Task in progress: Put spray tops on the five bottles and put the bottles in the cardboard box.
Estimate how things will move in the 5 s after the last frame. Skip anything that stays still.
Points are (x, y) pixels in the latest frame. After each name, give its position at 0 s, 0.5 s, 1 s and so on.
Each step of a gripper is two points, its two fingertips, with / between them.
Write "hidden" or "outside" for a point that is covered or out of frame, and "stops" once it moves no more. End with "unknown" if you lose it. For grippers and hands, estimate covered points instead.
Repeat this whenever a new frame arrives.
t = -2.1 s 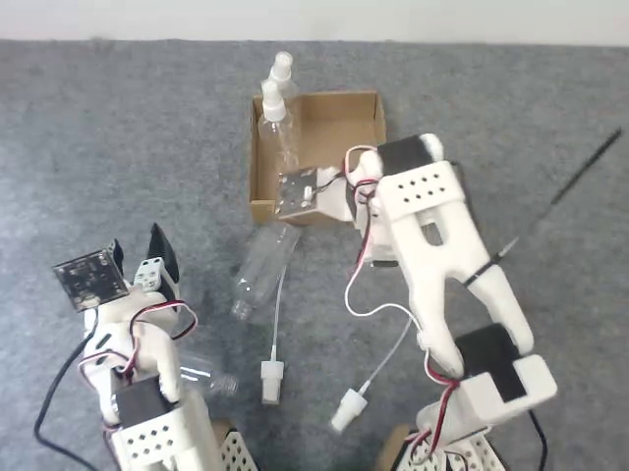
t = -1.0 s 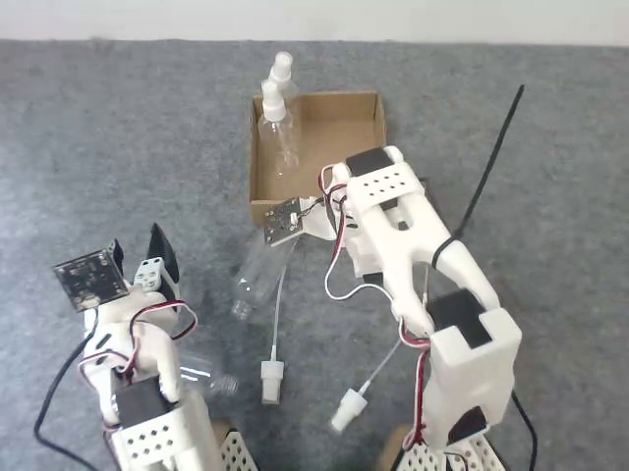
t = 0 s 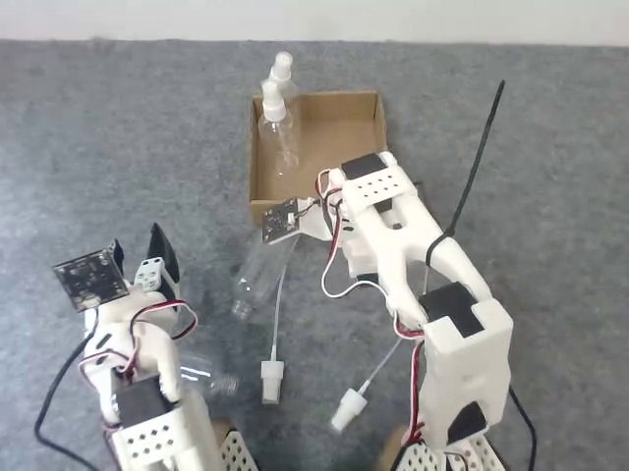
clear plastic bottle: (409, 249) (409, 249) (409, 249) hidden hidden hidden hidden hidden (329, 218) (379, 214) (433, 203)
left gripper: (115, 238)/(155, 223) (115, 238)/(155, 223) (115, 238)/(155, 223) (115, 238)/(155, 223) (115, 238)/(155, 223) (115, 238)/(155, 223) (115, 238)/(155, 223) (115, 238)/(155, 223) (115, 238)/(155, 223) (118, 241)/(158, 226) (161, 250)/(200, 245)
right gripper: (379, 282)/(377, 228) (375, 280)/(382, 226) (372, 283)/(379, 227) (383, 282)/(382, 226) (393, 286)/(393, 230) (384, 284)/(388, 229) (365, 276)/(378, 225) (321, 250)/(359, 212) (308, 231)/(356, 197) (353, 212)/(405, 189) (404, 192)/(460, 181)

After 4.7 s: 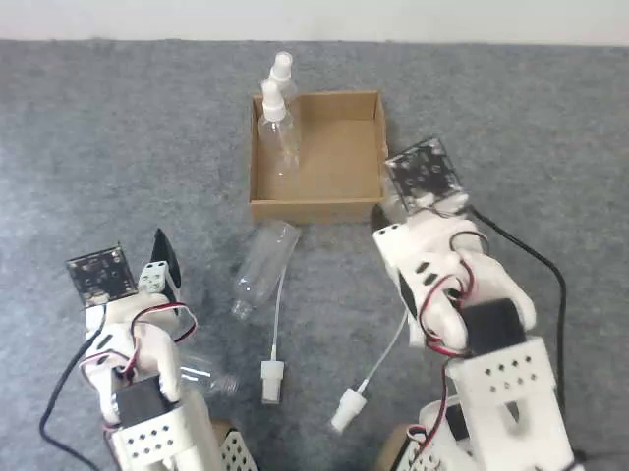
clear plastic bottle: (404, 212) (452, 197) (486, 188) (500, 187) (510, 185) (518, 185) (521, 185) (521, 185) (521, 185) (520, 186) (514, 186)
white spray top with tube: (366, 382) (366, 382) (366, 382) (366, 382) (366, 382) (359, 380) (339, 371) (314, 347) (295, 335) (281, 328) (281, 328)
left gripper: (119, 242)/(159, 228) (190, 255)/(227, 256) (255, 278)/(288, 292) (313, 316)/(341, 340) (346, 332)/(370, 358) (350, 336)/(370, 356) (350, 337)/(361, 349) (333, 303)/(342, 310) (283, 265)/(298, 270) (236, 239)/(259, 243) (223, 250)/(260, 261)
right gripper: (376, 204)/(429, 186) (423, 184)/(480, 177) (457, 172)/(516, 172) (473, 170)/(531, 173) (484, 168)/(542, 173) (491, 167)/(549, 174) (494, 168)/(552, 175) (494, 168)/(552, 175) (494, 168)/(552, 175) (493, 168)/(551, 175) (486, 170)/(544, 175)

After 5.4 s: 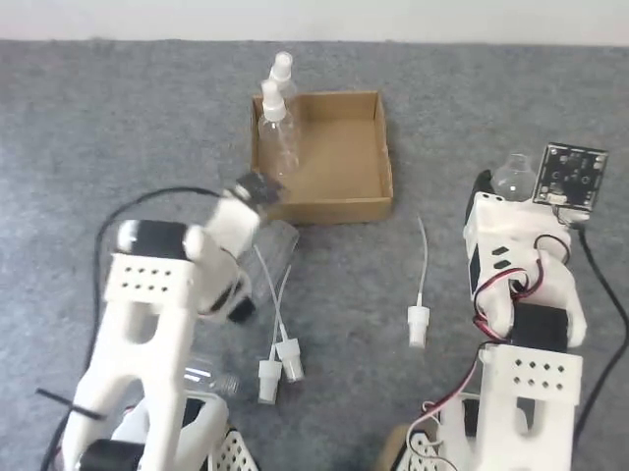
white spray top with tube: (281, 328) (281, 328) (287, 324) (304, 312) (301, 312) hidden hidden hidden (259, 215) (226, 208) (192, 205)
clear plastic bottle: (264, 268) (264, 268) (268, 269) (279, 272) stops
left gripper: (216, 287)/(248, 314) (253, 330)/(265, 356) (280, 348)/(289, 378) (288, 331)/(316, 350) (289, 328)/(317, 344) (288, 323)/(313, 337) (288, 319)/(308, 330) (270, 287)/(292, 295) (253, 254)/(277, 260) (215, 233)/(243, 233) (185, 230)/(212, 228)

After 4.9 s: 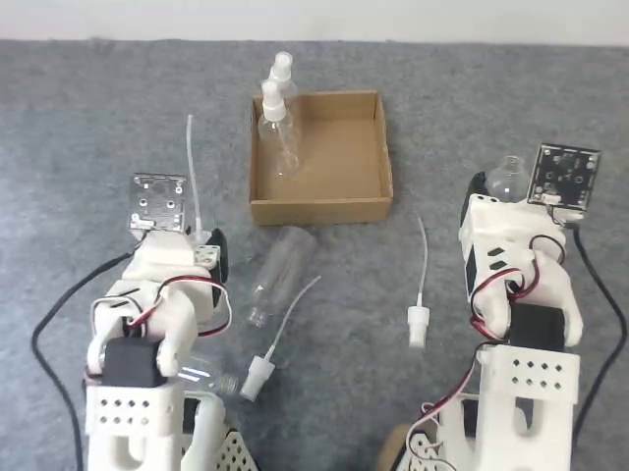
clear plastic bottle: (507, 188) (505, 188) (500, 189) (498, 189) (498, 189) (497, 189) (489, 189) (471, 192) (434, 201) (409, 207) (409, 207)
white spray top with tube: (198, 205) (179, 206) (167, 206) (157, 209) (147, 223) (147, 229) stops
left gripper: (190, 230)/(217, 229) (176, 233)/(203, 230) (170, 238)/(198, 232) (163, 235)/(185, 222) (153, 237)/(165, 219) (155, 240)/(161, 218) (152, 244)/(158, 216) (142, 246)/(152, 214) (119, 241)/(138, 213) (90, 227)/(121, 208) (102, 204)/(134, 216)
right gripper: (481, 172)/(539, 176) (478, 172)/(536, 175) (473, 172)/(531, 175) (472, 174)/(530, 176) (472, 174)/(530, 176) (471, 174)/(529, 176) (462, 174)/(520, 175) (443, 178)/(500, 176) (406, 193)/(461, 183) (381, 202)/(435, 187) (381, 202)/(435, 187)

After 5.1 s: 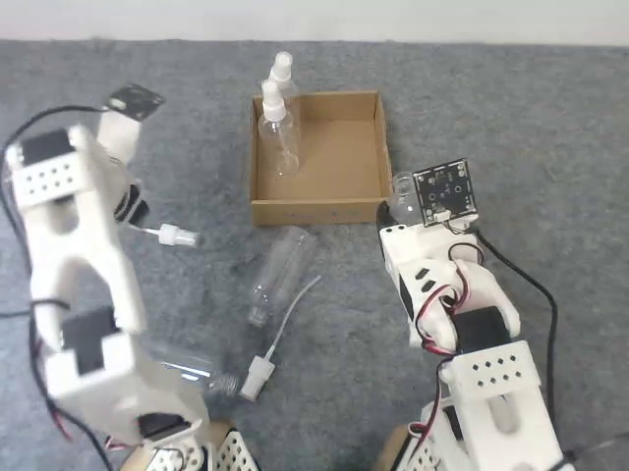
clear plastic bottle: (409, 207) (409, 207) (409, 207) (408, 208) (408, 208) (407, 208) (384, 220) (371, 228) (361, 234) (346, 241) (328, 247)
white spray top with tube: (147, 232) (147, 232) (147, 232) (147, 236) (145, 237) (141, 236) (144, 215) (167, 193) (196, 171) (209, 166) (211, 173)
left gripper: (110, 199)/(141, 220) (125, 201)/(141, 227) (158, 215)/(167, 245) (175, 224)/(180, 250) (177, 220)/(183, 244) (173, 214)/(180, 238) (160, 198)/(173, 218) (172, 166)/(193, 179) (191, 130)/(221, 136) (193, 123)/(228, 123) (183, 135)/(221, 129)
right gripper: (381, 202)/(435, 187) (381, 202)/(435, 187) (381, 202)/(435, 187) (381, 203)/(434, 188) (380, 203)/(433, 188) (380, 203)/(433, 188) (355, 214)/(406, 195) (340, 221)/(389, 200) (330, 227)/(376, 203) (314, 235)/(358, 208) (295, 245)/(336, 216)

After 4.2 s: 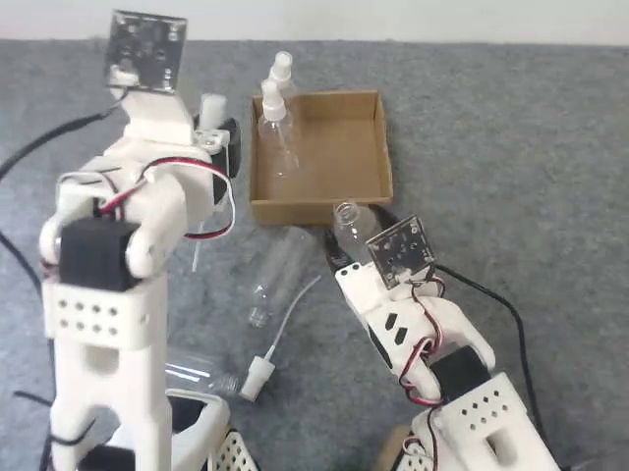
clear plastic bottle: (357, 236) (339, 243) (321, 250) (303, 257) (300, 261) (298, 265) (296, 267) (299, 266) stops
white spray top with tube: (207, 162) (210, 169) (212, 176) (214, 184) (222, 196) (230, 209) (240, 222) (257, 235) (273, 247) (279, 251) (278, 250)
left gripper: (199, 116)/(232, 119) (189, 128)/(225, 125) (179, 140)/(219, 132) (169, 152)/(212, 138) (179, 167)/(223, 156) (189, 182)/(234, 173) (201, 195)/(247, 190) (220, 201)/(266, 203) (239, 207)/(286, 216) (238, 207)/(276, 215) (207, 208)/(238, 210)
right gripper: (325, 230)/(371, 204) (307, 239)/(349, 211) (288, 249)/(328, 218) (269, 258)/(307, 226) (265, 262)/(302, 228) (262, 266)/(297, 231) (259, 268)/(293, 232) (261, 266)/(296, 229) (263, 263)/(298, 227) stops

